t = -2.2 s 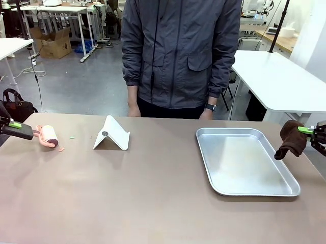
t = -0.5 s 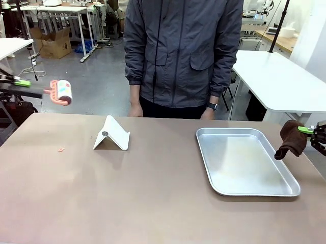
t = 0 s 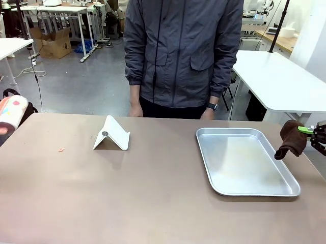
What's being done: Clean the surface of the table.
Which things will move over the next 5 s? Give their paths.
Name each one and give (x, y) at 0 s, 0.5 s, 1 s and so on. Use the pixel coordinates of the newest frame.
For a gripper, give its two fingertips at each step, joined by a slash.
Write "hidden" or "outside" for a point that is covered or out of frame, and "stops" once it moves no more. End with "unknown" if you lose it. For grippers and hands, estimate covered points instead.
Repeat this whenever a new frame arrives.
pink lint roller with black handle: (1, 115) (1, 135) (2, 135) (13, 136) (23, 138) (28, 142) (35, 145) (45, 143) (54, 142) (53, 141) (36, 135)
green paper scrap: (5, 110) (1, 134) (2, 135) (21, 136) (40, 137) (50, 139) (60, 143) hidden hidden hidden (52, 136)
robot's left gripper: outside outside outside outside (9, 130)/(7, 135) (14, 140)/(11, 143) (22, 139)/(20, 143) (35, 135)/(33, 139) (46, 135)/(44, 139) (46, 135)/(43, 138) (27, 129)/(26, 133)

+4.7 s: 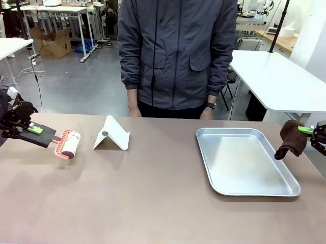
pink lint roller with black handle: (51, 141) (27, 131) (1, 113) (1, 111) (1, 110) (1, 112) (1, 114) (3, 95) (31, 80) (85, 86) (116, 104)
brown cloth: (292, 139) (292, 139) (292, 139) (292, 139) (292, 139) (292, 139) (291, 139) (275, 120) (232, 111) (189, 126) (172, 143)
green paper scrap: hidden (52, 136) (3, 115) hidden hidden hidden (2, 117) (8, 98) hidden hidden hidden
robot's left gripper: (42, 134)/(40, 137) (8, 125)/(9, 130) outside outside outside outside outside outside (1, 66)/(2, 72) (82, 73)/(78, 77) (118, 92)/(113, 95)
robot's right gripper: (297, 133)/(298, 130) (297, 133)/(298, 130) (297, 133)/(298, 130) (297, 133)/(298, 130) (297, 133)/(298, 130) (297, 133)/(298, 130) (297, 133)/(298, 130) (280, 115)/(280, 112) (234, 101)/(233, 99) (187, 119)/(185, 117) (166, 139)/(164, 137)

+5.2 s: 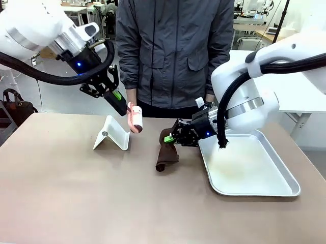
pink lint roller with black handle: (126, 112) (124, 117) (123, 121) (122, 124) (121, 127) (120, 128) (119, 129) (121, 129) (123, 131) (128, 132) (141, 134)
brown cloth: (168, 149) (172, 152) (174, 153) (174, 154) (175, 154) (173, 154) (172, 155) (173, 155) stops
robot's left gripper: (121, 101)/(116, 103) (120, 109)/(115, 112) (120, 110)/(115, 112) (120, 110)/(115, 113) (117, 114)/(113, 117) (115, 117)/(110, 119) (115, 117)/(110, 119) (119, 113)/(104, 120) (118, 114)/(103, 120) (119, 110)/(99, 119) (119, 110)/(99, 119)
robot's right gripper: (167, 144)/(166, 142) (177, 146)/(175, 145) (178, 147)/(176, 146) (179, 147)/(177, 146) (179, 150)/(177, 149) (174, 150)/(172, 149) (173, 151)/(171, 150) (175, 152)/(169, 149) (178, 154)/(167, 148) (182, 155)/(166, 146) (182, 154)/(166, 145)

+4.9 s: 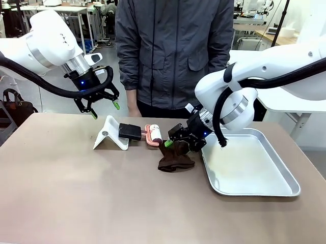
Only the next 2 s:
robot's left gripper: (119, 110)/(99, 119) (118, 109)/(98, 118) (86, 113)/(81, 127) (55, 123)/(64, 140) (55, 122)/(64, 140)
robot's right gripper: (182, 155)/(166, 146) (186, 146)/(172, 137) (218, 149)/(217, 130) (236, 142)/(241, 119) (235, 143)/(240, 121)

